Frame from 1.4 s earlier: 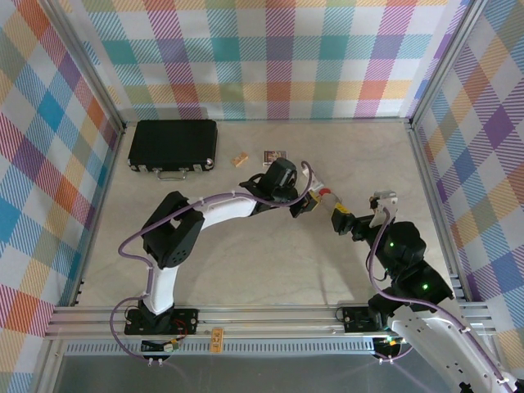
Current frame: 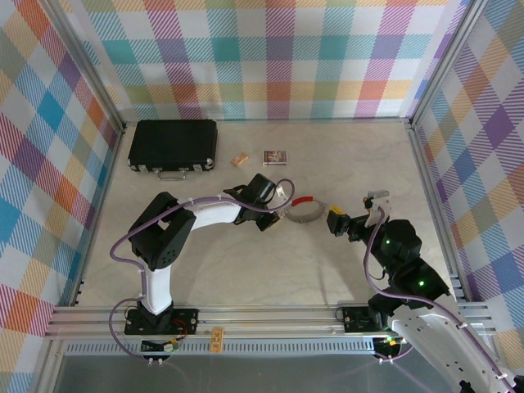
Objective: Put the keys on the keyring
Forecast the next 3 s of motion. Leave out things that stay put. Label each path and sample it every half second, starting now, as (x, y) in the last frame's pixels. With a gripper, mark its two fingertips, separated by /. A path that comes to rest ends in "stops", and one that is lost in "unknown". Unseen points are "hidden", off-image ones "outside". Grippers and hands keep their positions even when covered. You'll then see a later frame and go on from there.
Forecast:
robot's left gripper: (272, 216)/(272, 216) (266, 216)/(266, 216) (258, 212)/(265, 222) (243, 194)/(259, 207) (192, 187)/(222, 190) (158, 196)/(187, 192) (160, 196)/(187, 192)
robot's right gripper: (332, 206)/(362, 200) (331, 207)/(361, 200) (331, 207)/(361, 200) (331, 206)/(361, 200) (329, 200)/(360, 197) (344, 194)/(374, 194) (350, 187)/(378, 187)

